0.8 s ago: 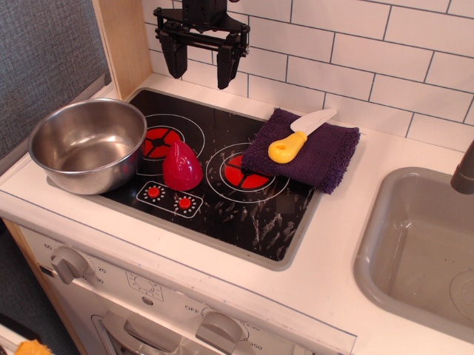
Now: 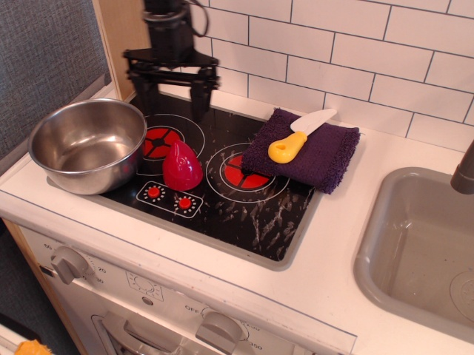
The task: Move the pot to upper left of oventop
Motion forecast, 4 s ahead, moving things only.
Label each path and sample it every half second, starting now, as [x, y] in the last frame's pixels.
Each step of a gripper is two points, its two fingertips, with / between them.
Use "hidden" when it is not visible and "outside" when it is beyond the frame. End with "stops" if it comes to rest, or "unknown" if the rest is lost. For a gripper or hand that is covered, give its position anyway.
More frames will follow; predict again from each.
steel pot: [89, 146] [78, 149] [77, 149] [71, 145] [77, 140] [121, 106] [167, 89] [181, 87] [180, 89]
black robot gripper: [149, 113]/[198, 122] [109, 130]/[158, 136] [102, 144]/[151, 150] [111, 150]/[134, 155] [116, 141]/[131, 148] [154, 101]/[166, 110] [199, 89]/[211, 97] [210, 91]/[233, 99] [203, 83]/[242, 93]

